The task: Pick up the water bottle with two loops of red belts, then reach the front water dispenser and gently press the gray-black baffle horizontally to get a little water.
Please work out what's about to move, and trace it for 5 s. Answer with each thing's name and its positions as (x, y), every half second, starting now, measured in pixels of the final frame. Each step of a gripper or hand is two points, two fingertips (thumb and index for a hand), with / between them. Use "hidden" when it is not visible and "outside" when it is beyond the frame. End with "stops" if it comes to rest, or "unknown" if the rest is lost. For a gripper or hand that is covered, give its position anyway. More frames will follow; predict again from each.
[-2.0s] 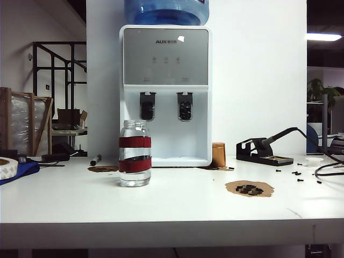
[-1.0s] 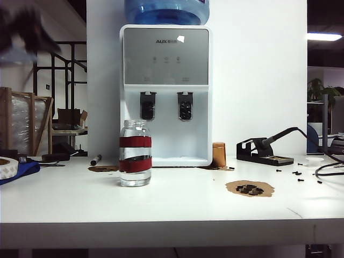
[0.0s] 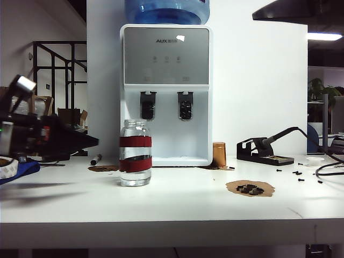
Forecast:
glass bottle with red bands: (135, 153) (135, 153) (135, 153) (139, 153) (137, 151) (142, 136) (147, 126) (146, 124) (146, 130) stops
blue-capped plastic bottle: hidden hidden hidden hidden hidden hidden (11, 126) (20, 124) (65, 136) (69, 138) (69, 138)
hand on the left: outside outside outside outside outside outside (27, 104)/(31, 114) (24, 96)/(20, 104) (61, 111)/(65, 116) (27, 72)/(35, 82) (26, 63)/(32, 72)
robot's left gripper: (88, 146)/(97, 142) (114, 146)/(128, 146) (125, 160)/(139, 161) (141, 155)/(158, 157) (142, 152)/(156, 155) (145, 138)/(161, 138) (149, 128)/(166, 128) (147, 126)/(163, 126) (147, 133)/(164, 134) (146, 129)/(163, 129) (146, 130)/(162, 131)
robot's right gripper: outside/(263, 6) outside/(269, 15) outside/(270, 18) outside/(271, 18) outside/(271, 18) outside/(270, 18) outside/(269, 17) stops

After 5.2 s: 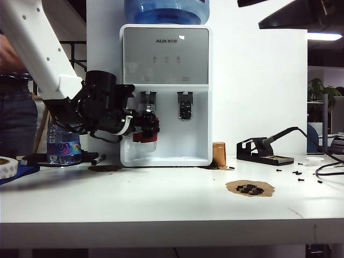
glass bottle with red bands: (145, 128) (145, 128) (145, 128) (145, 128) (141, 125) (151, 132) (159, 145) (160, 158) (157, 159) stops
blue-capped plastic bottle: (69, 138) (69, 138) (69, 138) (69, 138) (78, 135) (83, 135) (86, 136) stops
blue-capped plastic bottle: hidden hidden hidden hidden hidden hidden hidden (31, 77) (30, 78) (28, 77) (13, 83)
hand on the left: (26, 60)/(31, 69) (33, 63)/(40, 70) (30, 77)/(37, 85) (16, 112)/(23, 124) (8, 92)/(14, 100) (25, 68)/(30, 76) outside outside (53, 66)/(64, 64) (35, 66)/(41, 69) (6, 69)/(12, 81)
robot's left gripper: (146, 130)/(162, 131) (146, 130)/(162, 131) (146, 130)/(162, 131) (146, 130)/(162, 131) (149, 124)/(164, 123) (148, 124)/(162, 121) (167, 149)/(181, 146) (166, 163)/(179, 165) (160, 163)/(173, 167) (156, 172)/(173, 177) (142, 179)/(151, 179)
robot's right gripper: outside/(269, 15) outside/(269, 15) outside/(269, 15) outside/(269, 15) outside/(269, 13) outside outside outside outside outside outside

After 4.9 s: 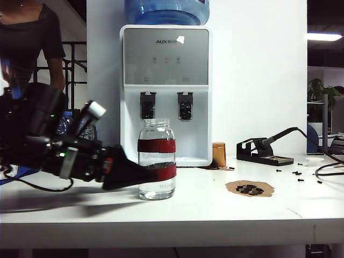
blue-capped plastic bottle: (13, 83) (29, 134) (31, 135) stops
hand on the left: (6, 69)/(12, 81) (6, 109)/(13, 110) (7, 109)/(15, 109) (9, 109)/(17, 109) outside outside outside outside outside outside outside
hand on the right: outside (38, 132)/(41, 140) (34, 132)/(37, 141) (30, 130)/(32, 141) (28, 128)/(27, 140) outside outside outside outside outside outside
robot's left gripper: (149, 177)/(160, 178) (98, 188)/(101, 190) (15, 130)/(17, 130) outside outside outside outside outside outside stops

